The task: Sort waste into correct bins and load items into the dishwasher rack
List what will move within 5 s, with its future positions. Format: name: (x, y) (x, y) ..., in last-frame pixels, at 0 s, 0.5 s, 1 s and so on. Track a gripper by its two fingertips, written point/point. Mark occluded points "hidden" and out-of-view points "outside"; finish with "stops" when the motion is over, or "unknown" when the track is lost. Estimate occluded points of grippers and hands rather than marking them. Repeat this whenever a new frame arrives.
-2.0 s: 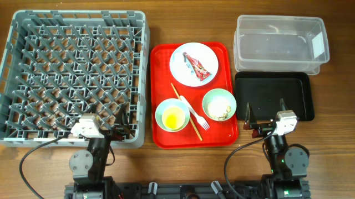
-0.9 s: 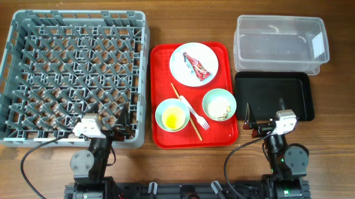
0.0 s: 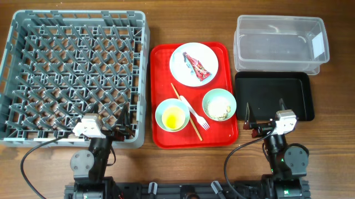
red wrapper: (197, 67) (197, 67) (197, 67) (197, 67) (196, 66) (213, 53) (257, 25) hidden (264, 53) stops
robot's left gripper: (98, 105)/(125, 106) (97, 103)/(123, 99) (100, 92)/(126, 85) (96, 95)/(122, 86) stops
robot's right gripper: (249, 103)/(279, 99) (249, 96)/(279, 93) (239, 76)/(266, 71) (194, 56)/(220, 46) (190, 76)/(210, 70) (198, 75)/(203, 74) (239, 36)/(239, 36) (230, 23)/(255, 29) (180, 64)/(196, 60) (195, 58)/(196, 58) (248, 34)/(272, 44)

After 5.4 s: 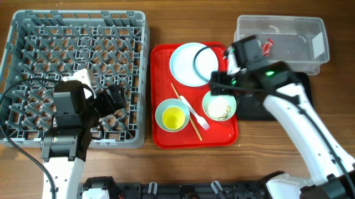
green bowl: (219, 104) (221, 100) (224, 95) (251, 90) (258, 80) (272, 77) (248, 71) (223, 66) (204, 65) (192, 67) (189, 69)
rice and food scraps: (219, 108) (222, 104) (225, 100) (256, 96) (255, 103) (263, 99) stops
robot's right gripper: (211, 83)/(233, 84) (199, 107)/(205, 107) (203, 100)/(204, 100) (244, 81)/(244, 81) (263, 72)/(263, 72) (282, 67)/(282, 67) (258, 63)/(258, 63) (216, 56)/(216, 56) (204, 46)/(205, 45) (180, 78)/(183, 76) (185, 93)/(196, 89)

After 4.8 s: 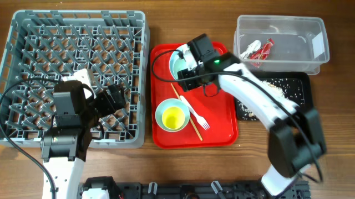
yellow cup: (173, 118) (173, 118) (174, 104) (175, 82) (173, 67) (163, 74) (162, 70) (134, 70) (105, 70) (89, 102) (91, 110)
robot's left gripper: (96, 97)/(122, 88) (96, 97)/(122, 88) (96, 98)/(122, 88) (130, 74)/(148, 76) (163, 68)/(167, 87) (166, 68)/(169, 86) (164, 66)/(167, 82) (162, 70)/(165, 79) (97, 82)/(107, 75) (76, 115)/(89, 106) (76, 114)/(100, 98)
robot's right gripper: (179, 82)/(192, 77) (181, 118)/(191, 114) (183, 116)/(183, 116) (205, 57)/(206, 57) (177, 71)/(177, 71) (174, 73)/(174, 73) (179, 71)/(179, 71) (179, 68)/(183, 70) (220, 62)/(232, 66) (224, 65)/(237, 68) (218, 65)/(242, 70)

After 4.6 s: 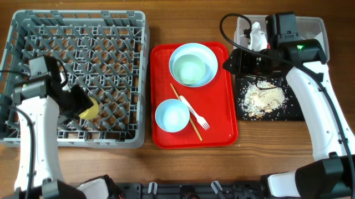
yellow cup: (88, 108) (92, 111) (94, 112) stops
light blue bowl: (172, 115) (172, 115) (172, 115) (171, 107) (148, 68) (108, 46) (97, 49) (92, 57) hidden (90, 62) (90, 62)
robot's left gripper: (77, 114)/(90, 105) (79, 102)/(104, 87) (177, 98)/(195, 103) (188, 114)/(188, 114) (160, 66)/(160, 66) (104, 39)/(104, 39) (95, 44)/(95, 44) (69, 60)/(67, 47) (147, 47)/(169, 48) (190, 69)/(211, 78) (199, 74)/(199, 74)
robot's right gripper: (224, 66)/(237, 68) (220, 66)/(244, 71) (244, 66)/(269, 76) (244, 66)/(270, 76) (245, 67)/(270, 77) (245, 67)/(270, 77) (245, 67)/(270, 77) (245, 68)/(271, 78) (269, 70)/(295, 85) stops

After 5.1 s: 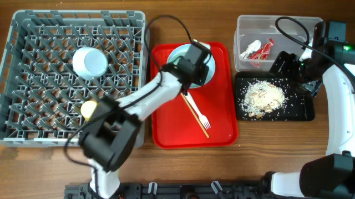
green bowl: (186, 66) (129, 30) (115, 39) (110, 45) stops
wooden chopstick: (192, 111) (192, 111) (192, 111) (192, 111) (192, 111) (192, 111) (192, 111) (175, 116) (173, 113) (148, 94) (131, 82)
robot's left gripper: (198, 69)/(198, 69) (134, 26)/(134, 26) (111, 34)/(111, 34) (86, 32)/(87, 24) (143, 67)/(167, 60) (175, 118)/(201, 112) (170, 119)/(194, 113) (172, 110)/(177, 109) (174, 110)/(174, 110) (159, 77)/(159, 77) (123, 62)/(133, 62)

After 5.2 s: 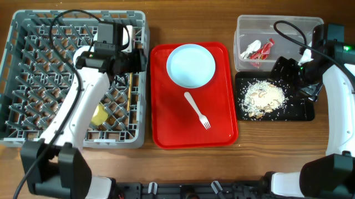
light blue plate: (191, 66) (191, 66) (191, 66) (191, 66) (191, 66) (191, 66) (191, 66) (191, 66) (183, 72) (166, 63) (148, 41)
robot's left gripper: (132, 60)/(146, 60) (194, 118)/(209, 114) (201, 122)/(206, 121) (203, 121)/(203, 121) (168, 85)/(168, 85) (134, 78)/(135, 78) (135, 64)/(149, 65) (197, 84)/(207, 94) (194, 94)/(196, 96) (197, 88)/(197, 88) (167, 40)/(167, 40)

